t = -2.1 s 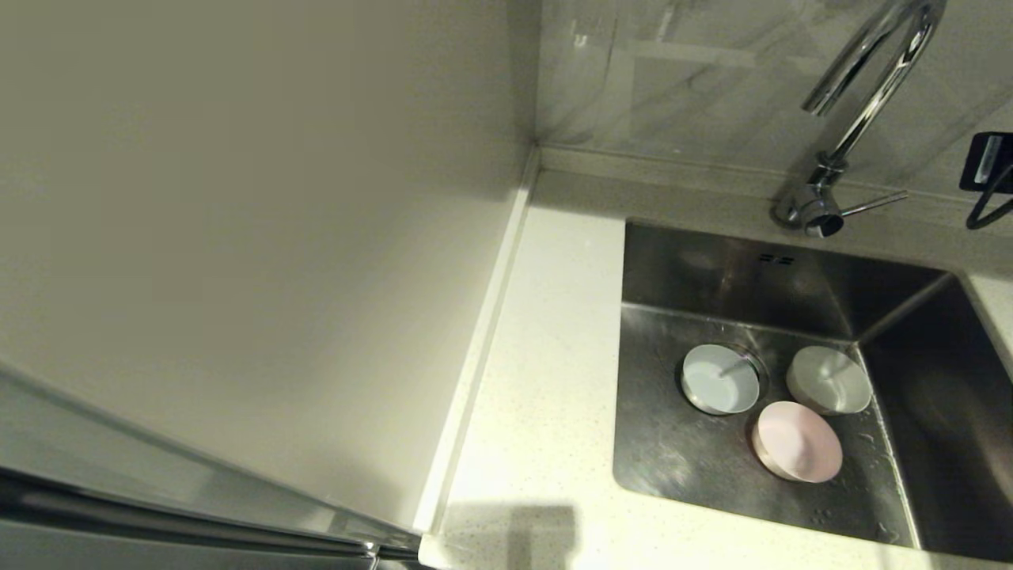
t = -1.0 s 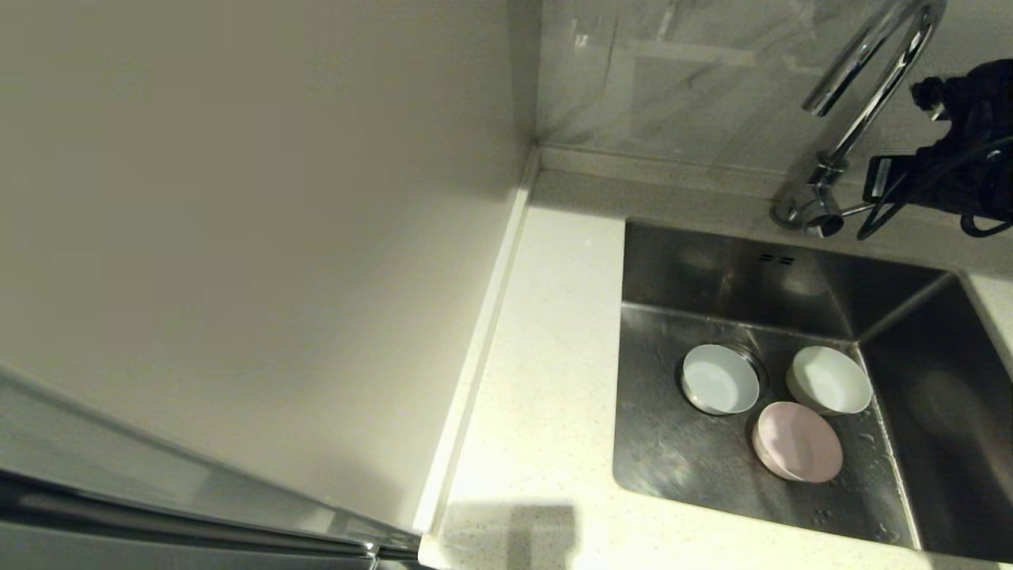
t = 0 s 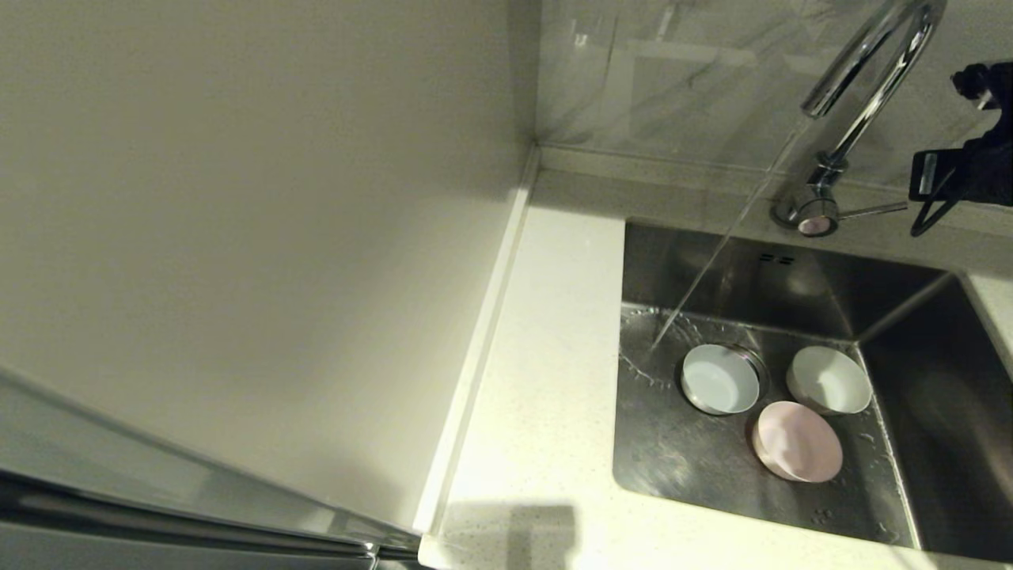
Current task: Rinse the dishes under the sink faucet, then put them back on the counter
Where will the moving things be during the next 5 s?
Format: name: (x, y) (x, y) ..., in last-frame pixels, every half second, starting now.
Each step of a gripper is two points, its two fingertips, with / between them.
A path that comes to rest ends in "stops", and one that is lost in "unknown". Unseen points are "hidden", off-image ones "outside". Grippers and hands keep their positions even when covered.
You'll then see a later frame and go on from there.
robot's right gripper: (933, 182)/(935, 182) outside outside outside outside outside outside outside stops

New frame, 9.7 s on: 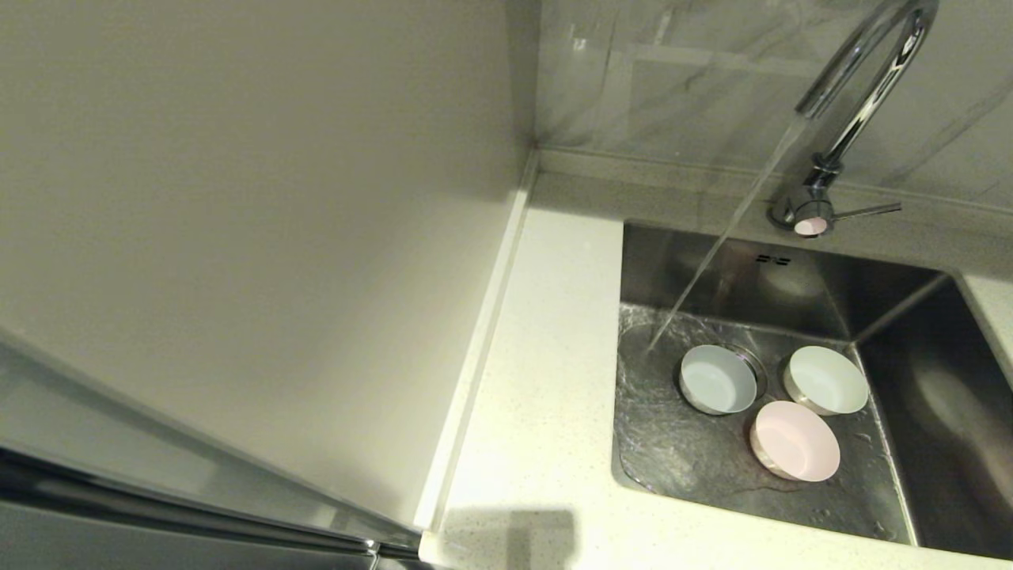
robot's right gripper: outside outside outside outside outside outside outside outside outside (1011, 285)/outside (928, 251)/(929, 252)

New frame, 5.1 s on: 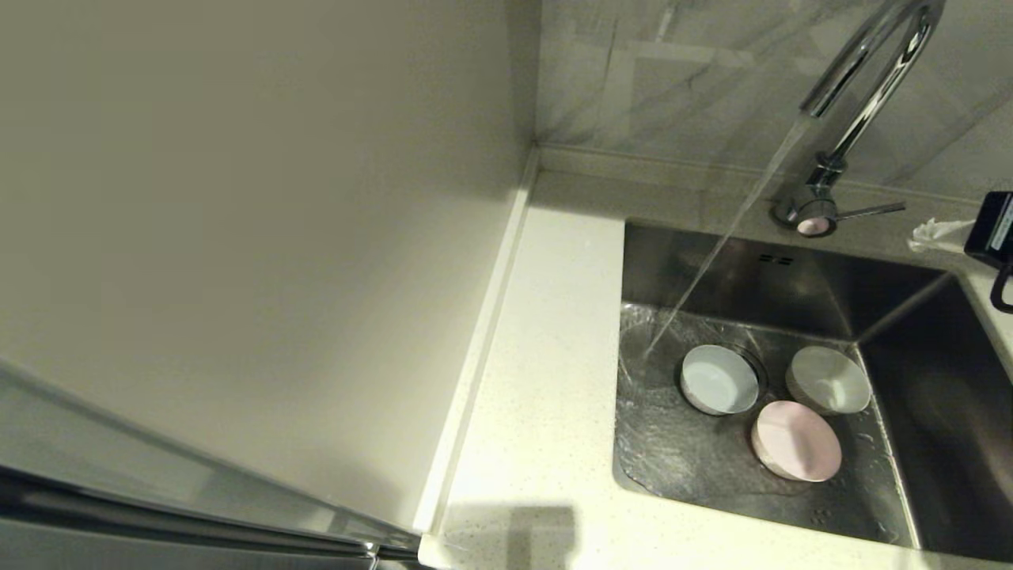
robot's right gripper: (917, 242)/(919, 242) (894, 224)/(896, 225) (879, 235)/(881, 236) (870, 231)/(872, 231) (871, 219)/(872, 220) (870, 213)/(872, 213) (873, 197)/(875, 198) (895, 207)/(897, 207) (883, 230)/(884, 230) (879, 208)/(881, 208) (881, 200)/(883, 200)

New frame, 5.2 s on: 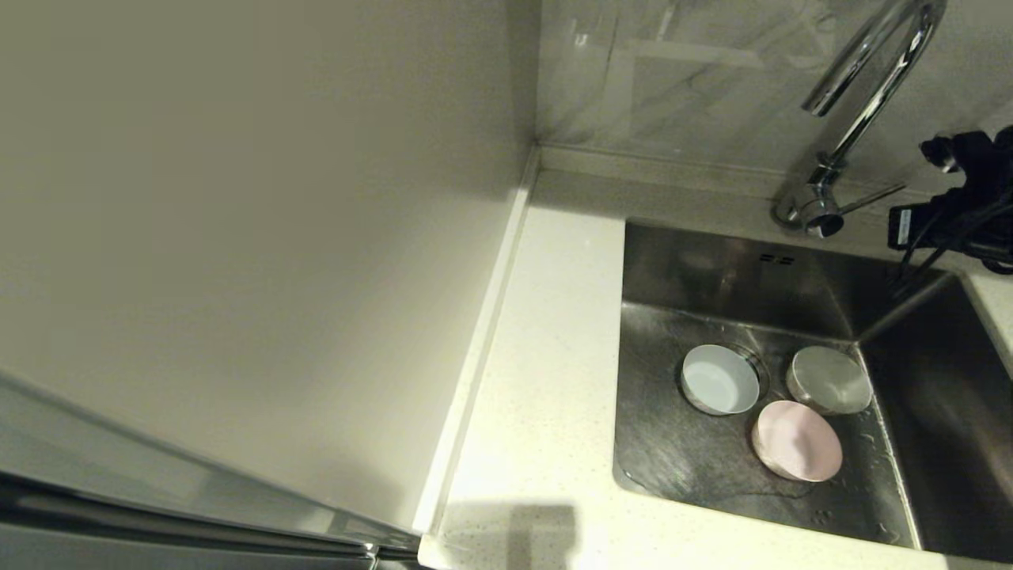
light blue bowl: (720, 380) (720, 380) (720, 380) (720, 380) (720, 380) (720, 380) (720, 380) (721, 378) (724, 371) (744, 357) (831, 321)
robot's right gripper: (896, 221)/(898, 221) (936, 317)/(938, 316) (932, 382)/(934, 382) (855, 398)/(894, 387) (766, 391)/(814, 373) (748, 383)/(801, 363) (728, 382)/(782, 365) (724, 380)/(773, 365) (746, 376)/(754, 374) (770, 355)/(772, 355) (856, 315)/(858, 315)

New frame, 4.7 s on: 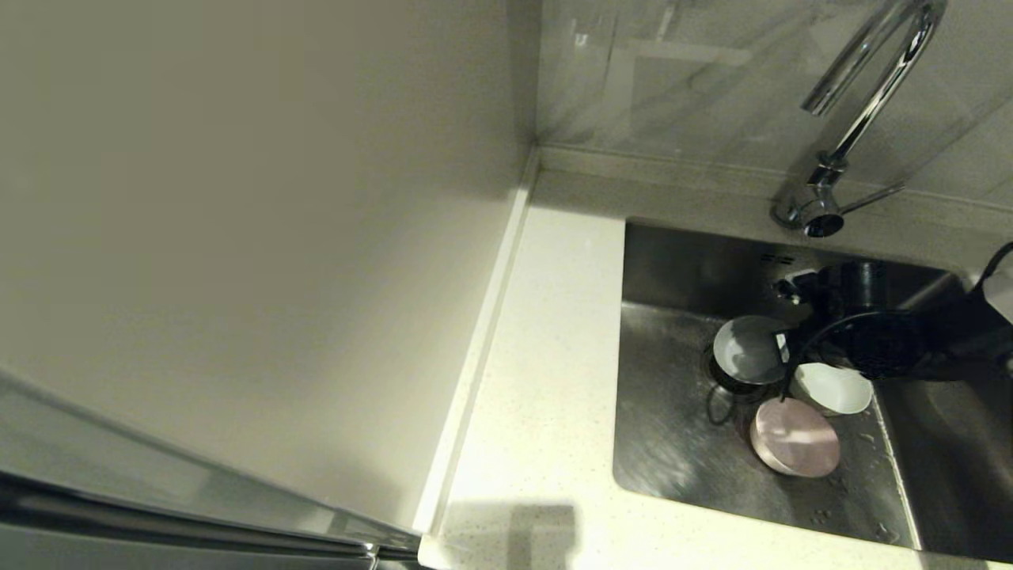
light blue bowl: (755, 350) (869, 307) (1005, 329) (1011, 328) hidden (1011, 293) (1011, 285) (1011, 291) (1011, 291) (1011, 291) hidden
robot's right gripper: (790, 343)/(792, 343) (911, 303)/(913, 303) outside outside outside outside outside outside outside (932, 257)/outside (868, 339)/(950, 331)

